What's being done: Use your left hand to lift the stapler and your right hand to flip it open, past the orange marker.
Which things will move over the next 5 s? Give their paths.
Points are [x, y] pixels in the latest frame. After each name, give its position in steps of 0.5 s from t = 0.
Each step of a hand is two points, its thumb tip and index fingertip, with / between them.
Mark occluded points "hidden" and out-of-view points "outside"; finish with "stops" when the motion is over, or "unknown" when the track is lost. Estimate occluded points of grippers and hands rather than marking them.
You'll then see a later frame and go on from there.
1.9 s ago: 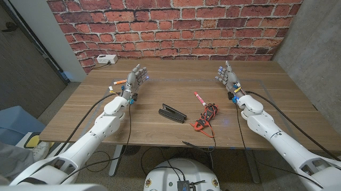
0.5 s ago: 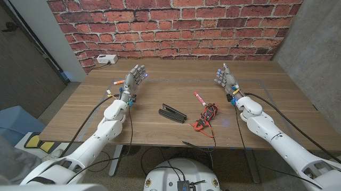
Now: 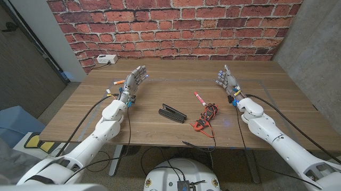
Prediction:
left hand: [140, 66]/[144, 66] [143, 67]/[146, 66] [147, 68]/[149, 66] [151, 68]/[151, 66] [155, 70]/[155, 66] [159, 73]/[158, 68] [161, 74]/[160, 69] [163, 76]/[162, 70] [166, 79]/[164, 72] [168, 83]/[166, 75] [169, 87]/[168, 77]

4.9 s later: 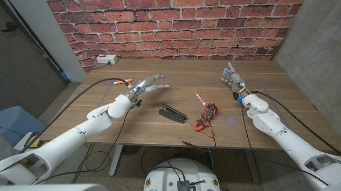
left hand: [169, 86]/[167, 77] [171, 89]/[170, 79] [173, 91]/[172, 80] [174, 94]/[174, 81] [176, 96]/[175, 83] [176, 99]/[176, 85] [176, 102]/[178, 87] [177, 104]/[181, 88] [177, 106]/[183, 90] [178, 108]/[185, 92] [177, 110]/[185, 94]
right hand: [230, 63]/[225, 70] [230, 64]/[225, 70] [231, 65]/[226, 71] [232, 65]/[227, 71] [232, 65]/[228, 71] [233, 66]/[229, 71] stops

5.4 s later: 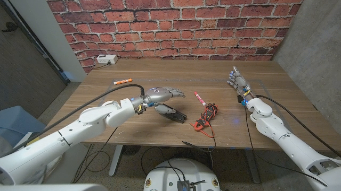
left hand: [176, 111]/[185, 96] [176, 111]/[186, 98] [175, 113]/[186, 99] [175, 115]/[186, 100] [174, 116]/[185, 102] [173, 117]/[184, 104] [174, 118]/[184, 106] [174, 119]/[184, 108] [174, 121]/[185, 111] stops

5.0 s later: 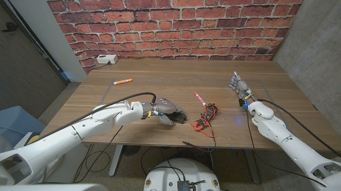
black stapler: [173, 114] [173, 114] [173, 114] [172, 114] [170, 113] [169, 110] [169, 108] [170, 106] [170, 103] [170, 101] [170, 98]
left hand: [174, 124]/[184, 113] [175, 124]/[184, 114] [176, 123]/[184, 114] [175, 122]/[185, 115] [173, 121]/[183, 113] [173, 118]/[182, 110] [174, 115]/[181, 106] [175, 112]/[181, 103] [177, 109]/[180, 99] [178, 106]/[179, 95] [178, 102]/[177, 90]

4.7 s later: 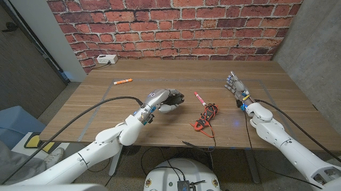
black stapler: [170, 100] [170, 96] [171, 93] [174, 92] [175, 92] [174, 91] [174, 88] [173, 87] [174, 85] [175, 84] [178, 83]
left hand: [178, 105]/[179, 93] [178, 100]/[176, 88] [178, 95]/[176, 83] [181, 92]/[177, 81] [181, 91]/[176, 81] [180, 88]/[174, 79] [178, 84]/[171, 77] [178, 82]/[170, 76] [178, 80]/[169, 75] [179, 78]/[170, 74] [180, 77]/[171, 73]
right hand: [232, 72]/[229, 76] [230, 70]/[228, 75] [229, 69]/[226, 73] [229, 69]/[226, 73] [227, 68]/[224, 73] [227, 68]/[224, 72] [227, 68]/[224, 71] [227, 69]/[224, 71] [225, 69]/[223, 71] [223, 70]/[222, 71] [221, 71]/[221, 71]

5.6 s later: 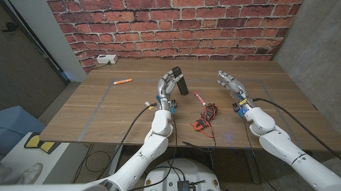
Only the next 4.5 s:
right hand: [219, 73]/[220, 72] [216, 75]/[217, 72] [212, 77]/[214, 73] [209, 80]/[213, 73] [207, 81]/[212, 73] [207, 82]/[213, 74] [208, 81]/[214, 74] [209, 79]/[215, 74] [209, 80]/[213, 76] [209, 80]/[212, 77]

